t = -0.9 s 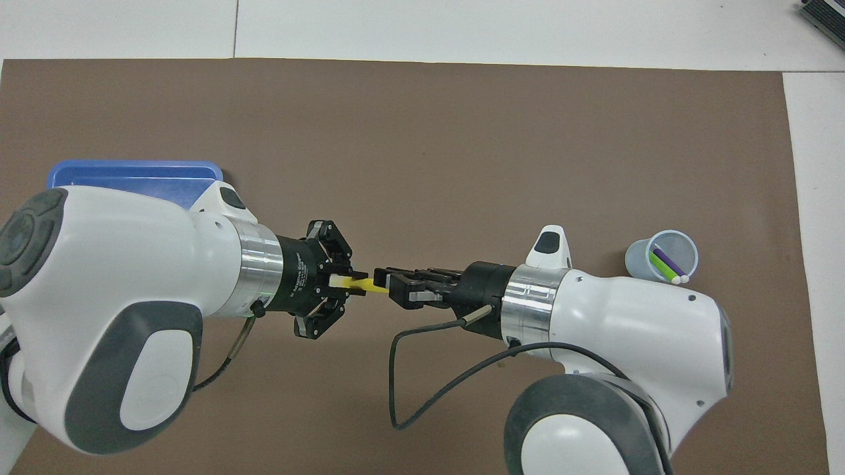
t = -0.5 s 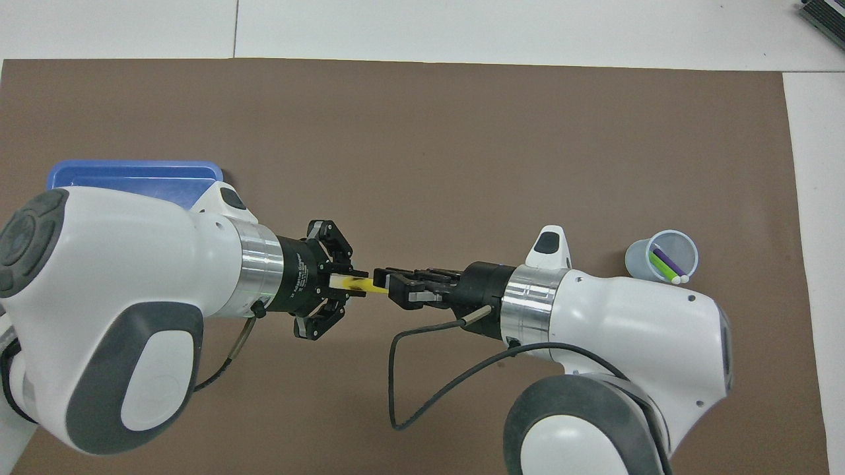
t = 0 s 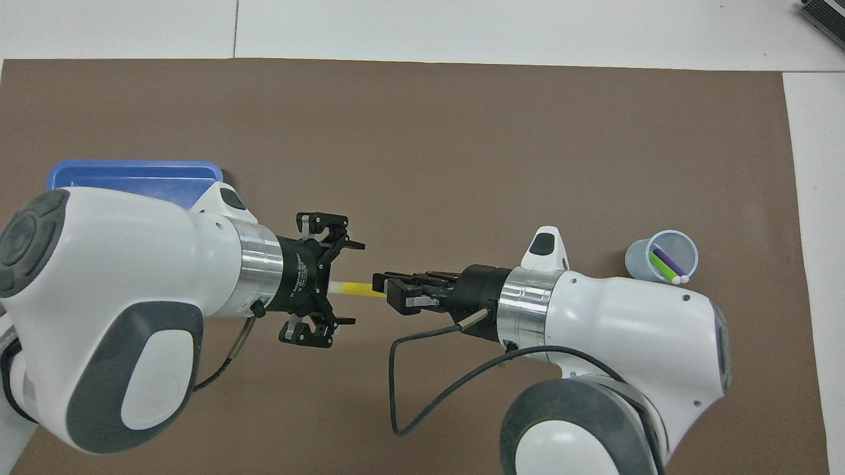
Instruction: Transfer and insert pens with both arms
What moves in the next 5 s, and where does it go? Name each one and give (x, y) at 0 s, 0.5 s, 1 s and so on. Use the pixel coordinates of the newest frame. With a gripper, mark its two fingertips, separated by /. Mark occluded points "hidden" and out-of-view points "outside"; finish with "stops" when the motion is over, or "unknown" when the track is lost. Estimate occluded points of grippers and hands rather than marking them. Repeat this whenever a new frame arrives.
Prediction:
yellow pen: (374, 290) (421, 277) (468, 267) (592, 256) (666, 251) (683, 255) (678, 261) (670, 261) stops
robot's left gripper: (361, 249)/(353, 316) (286, 220)/(276, 286) (190, 207)/(167, 270) (140, 212)/(104, 266) (101, 226)/(48, 264) (85, 240)/(22, 261) (69, 235)/(1, 255) (70, 200)/(1, 218) (74, 201)/(5, 216) (65, 212)/outside (57, 211)/outside
robot's right gripper: (389, 282)/(380, 284) (431, 270)/(421, 273) (527, 251)/(518, 254) (622, 243)/(612, 246) (686, 234)/(675, 237) (706, 241)/(694, 244) (703, 250)/(692, 252) (693, 252)/(682, 254) (695, 244)/(662, 248) (720, 235)/(665, 242) (744, 222)/(684, 230)

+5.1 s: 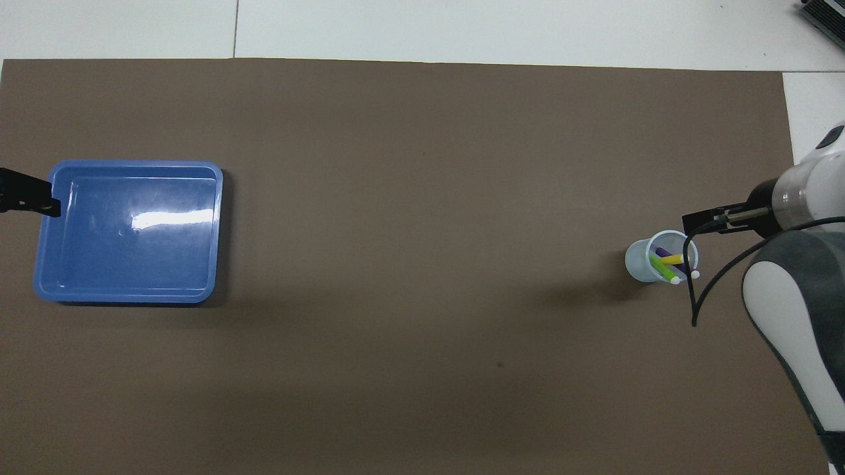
robot's right gripper: (751, 218)/(689, 227) (782, 204)/(715, 212) (791, 199)/(721, 206) (791, 201)/(722, 205) (799, 206)/(730, 207) (791, 205)/(723, 205) (797, 214)/(728, 213) (804, 222)/(735, 219) (814, 216)/(743, 213) (829, 215)/(754, 214) (829, 215)/(755, 214)

